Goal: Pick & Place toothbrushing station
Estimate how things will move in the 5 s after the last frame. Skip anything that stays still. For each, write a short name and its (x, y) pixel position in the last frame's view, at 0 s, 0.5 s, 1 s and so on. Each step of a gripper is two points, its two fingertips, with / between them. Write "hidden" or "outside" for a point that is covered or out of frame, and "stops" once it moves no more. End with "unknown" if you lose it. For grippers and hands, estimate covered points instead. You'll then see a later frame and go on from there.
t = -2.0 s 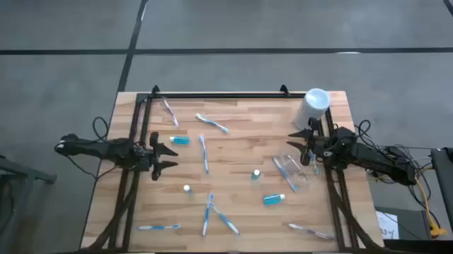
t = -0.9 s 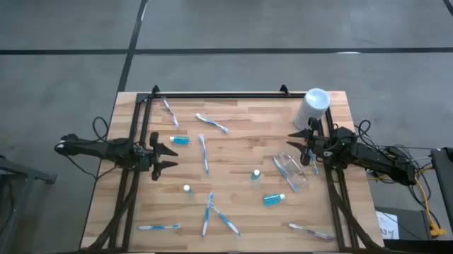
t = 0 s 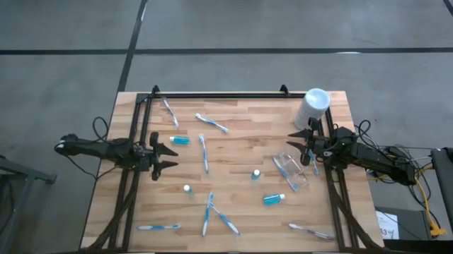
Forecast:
robot's right gripper: (286, 142)/(287, 137) (286, 142)/(287, 137) (286, 141)/(287, 137) (288, 138)/(289, 133) (299, 130)/(302, 124) (299, 130)/(302, 125) (296, 132)/(295, 128) (290, 137)/(289, 135) (289, 125)/(290, 123) (285, 117)/(285, 114) (279, 113)/(280, 110)

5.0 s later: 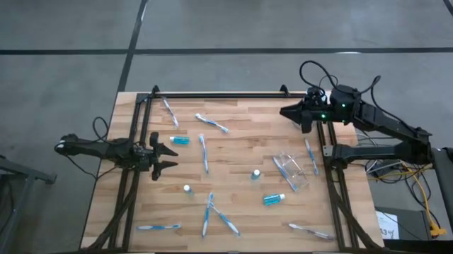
small blue mouthwash bottle: (256, 174) (256, 174) (256, 174) (256, 174) (256, 174) (256, 174) (256, 174) (255, 175) (254, 178) (253, 183) (253, 187)
robot's right gripper: (279, 113)/(280, 110) (279, 125)/(279, 121) (278, 139)/(278, 134) (266, 155)/(266, 150) (264, 167)/(263, 163) (260, 175)/(259, 168) (258, 178)/(257, 170) (258, 179)/(257, 171) (256, 179)/(255, 171) (256, 179)/(255, 171) (252, 178)/(255, 172)

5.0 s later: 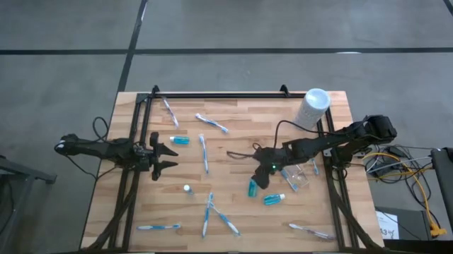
small blue mouthwash bottle: (253, 187) (253, 187) (253, 187) (253, 187) (253, 187) (254, 186) (254, 173) (254, 159) (270, 155) (286, 153) (291, 152)
robot's right gripper: (252, 178)/(255, 172) (250, 179)/(256, 177) (251, 179)/(259, 179) (249, 178)/(257, 179) (250, 178)/(257, 178) (252, 178)/(256, 178) (250, 173)/(253, 173) (252, 152)/(255, 151) (270, 149)/(273, 146) (285, 150)/(288, 147) (288, 149)/(290, 146)

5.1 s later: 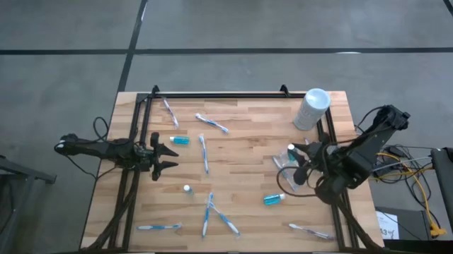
small blue mouthwash bottle: (292, 152) (297, 150) (293, 153) (291, 160) (298, 153) (297, 155) (296, 157) (296, 158) (295, 159) (291, 159) (287, 160)
robot's right gripper: (289, 148)/(292, 144) (295, 144)/(297, 139) (288, 154)/(289, 149) (290, 161)/(290, 156) (296, 151)/(297, 146) (294, 152)/(295, 148) (293, 154)/(294, 151) (292, 155)/(294, 152) (291, 156)/(293, 152) (287, 157)/(289, 153) (285, 156)/(287, 153)

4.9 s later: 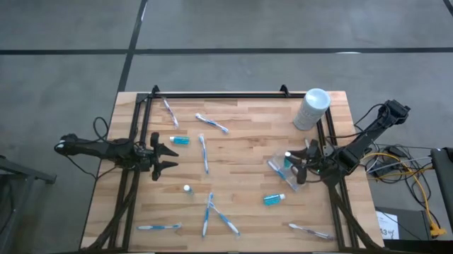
small blue mouthwash bottle: (287, 160) (285, 161) (280, 162) (274, 163) (265, 163) (257, 162) (249, 162) (251, 159) (254, 159) stops
clear plastic toothbrush holder: (288, 170) (286, 169) (281, 168) (274, 169) (267, 169) (261, 168) (254, 167) stops
blue and white toothbrush: (282, 176) (281, 176) (279, 178) (275, 181) (271, 184) (269, 185) stops
robot's right gripper: (285, 156)/(287, 153) (283, 157)/(285, 153) (278, 158)/(280, 154) (272, 160)/(273, 156) (262, 159)/(263, 155) (250, 158)/(252, 154) (245, 159)/(247, 155) (247, 156)/(249, 152) (250, 156)/(252, 152) stops

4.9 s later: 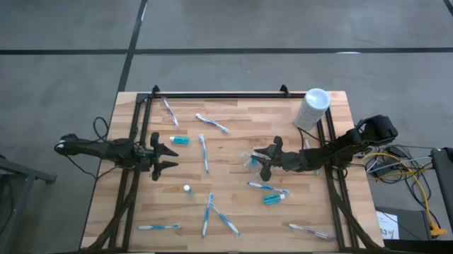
robot's right gripper: (252, 155)/(254, 151) (250, 155)/(252, 150) (253, 147)/(256, 140) (261, 152)/(262, 145) (266, 168)/(268, 162) (299, 183)/(299, 175) (299, 196)/(297, 187) (292, 200)/(291, 191) (285, 201)/(285, 193) (283, 203)/(283, 195) (284, 205)/(284, 197)

